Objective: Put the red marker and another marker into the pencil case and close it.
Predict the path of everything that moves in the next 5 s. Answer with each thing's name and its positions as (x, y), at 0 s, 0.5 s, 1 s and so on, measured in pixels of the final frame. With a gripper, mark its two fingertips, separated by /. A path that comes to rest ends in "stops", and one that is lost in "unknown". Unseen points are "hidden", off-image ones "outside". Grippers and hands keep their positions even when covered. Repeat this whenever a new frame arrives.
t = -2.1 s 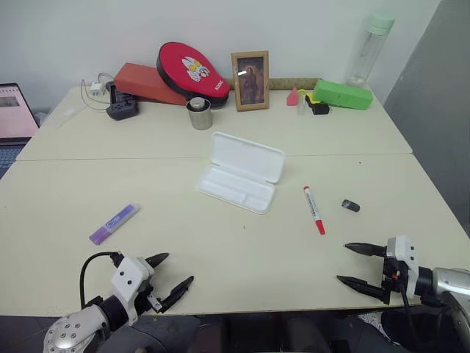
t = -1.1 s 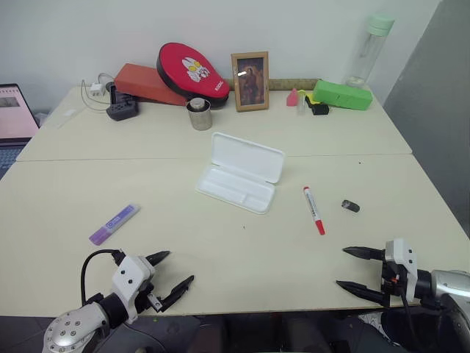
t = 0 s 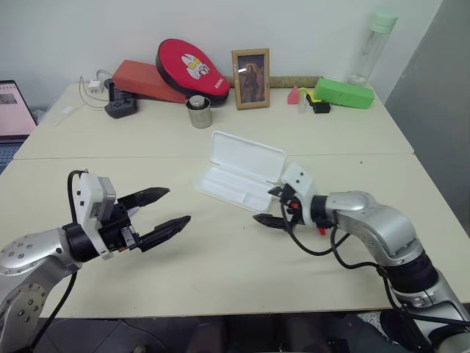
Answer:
white plastic pencil case: (240, 173) (240, 173) (238, 178) (235, 185) (226, 198) stops
red and white marker: (314, 210) (314, 210) (314, 210) (314, 210) (314, 210) (314, 210) (314, 210) (314, 210) (311, 211) (297, 213) (282, 214)
left gripper: (170, 190)/(191, 216) (170, 188)/(193, 213) (168, 190)/(191, 217) (166, 194)/(188, 221) (165, 200)/(187, 230) (165, 203)/(186, 234) (166, 203)/(187, 235) (174, 203)/(194, 235) (194, 199)/(212, 233) (201, 198)/(217, 233) (208, 197)/(223, 233)
right gripper: (268, 191)/(253, 216) (248, 201)/(239, 219) (250, 208)/(246, 221) (255, 216)/(253, 224) (252, 229)/(251, 236) (249, 229)/(249, 236) (250, 230)/(250, 240) (260, 213)/(258, 235) (307, 172)/(290, 193) (304, 174)/(286, 196) (301, 176)/(283, 199)

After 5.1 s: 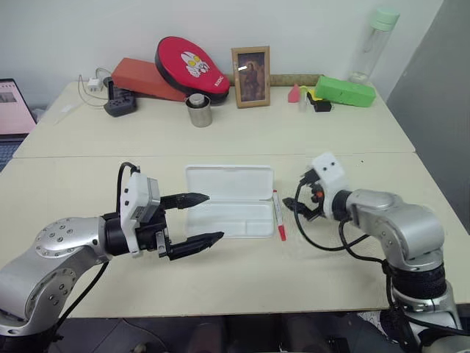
red and white marker: (279, 215) (279, 215) (283, 214) (289, 214) (271, 215) (253, 210) (242, 209) (231, 207) (224, 207) stops
left gripper: (209, 197)/(224, 233) (209, 197)/(223, 232) (209, 195)/(224, 230) (209, 193)/(225, 229) (186, 195)/(204, 227) (163, 197)/(184, 227) (159, 199)/(182, 229) (155, 202)/(180, 231) (128, 202)/(157, 224) (91, 208)/(122, 219) (93, 222)/(118, 231)
right gripper: (300, 176)/(282, 200) (288, 194)/(275, 215) (285, 205)/(276, 219) (287, 210)/(282, 215) (271, 212)/(268, 219) (256, 207)/(253, 215) (242, 206)/(240, 215) (228, 206)/(226, 215) (220, 200)/(216, 220) (222, 187)/(215, 224) (227, 183)/(219, 221)

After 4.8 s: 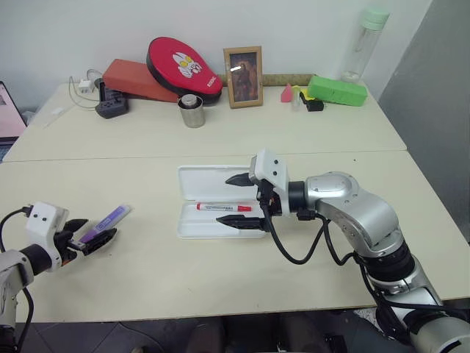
purple highlighter marker: (106, 226) (106, 226) (109, 227) (182, 215) (202, 217) (207, 223) stops
left gripper: (89, 220)/(117, 229) (100, 224)/(119, 234) (104, 227)/(115, 231) (178, 212)/(184, 225) (198, 211)/(199, 226) (204, 216)/(204, 231) (206, 217)/(207, 232) (209, 215)/(206, 242) (223, 206)/(222, 239) (283, 167)/(298, 202) (297, 164)/(314, 200)
right gripper: (225, 182)/(216, 219) (231, 185)/(223, 224) (234, 185)/(226, 224) (265, 191)/(258, 227) (274, 193)/(265, 230) (277, 195)/(265, 231) (278, 194)/(266, 229) (278, 194)/(267, 229) (281, 194)/(269, 228) (363, 184)/(342, 202) (349, 194)/(335, 207)

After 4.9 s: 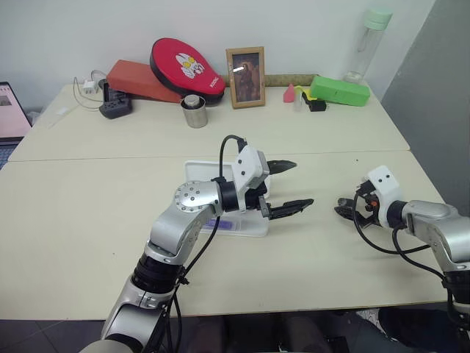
white plastic pencil case: (225, 199) (225, 199) (225, 199) (225, 199) (225, 199) (225, 199) (225, 199) (225, 202) (223, 208) (222, 214) (222, 218)
small black eraser: (346, 202) (347, 202) (333, 187) (276, 194) (258, 213) (251, 226) (249, 228) (248, 229) (248, 230) (247, 231) hidden
left gripper: (297, 164)/(314, 200) (297, 165)/(314, 200) (273, 172)/(287, 207) (228, 197)/(237, 233) (212, 195)/(224, 231) (209, 194)/(221, 228) (177, 162)/(200, 188) (165, 163)/(189, 188) (167, 182)/(187, 210) (169, 201)/(185, 232) (164, 204)/(178, 236)
right gripper: (351, 193)/(334, 208) (343, 198)/(338, 204) (328, 183)/(323, 188) (268, 191)/(265, 198) (250, 211)/(249, 219) (247, 204)/(242, 228) (262, 137)/(248, 162) (264, 135)/(251, 153) (256, 160)/(248, 172) (248, 186)/(246, 191) (242, 207)/(242, 210)

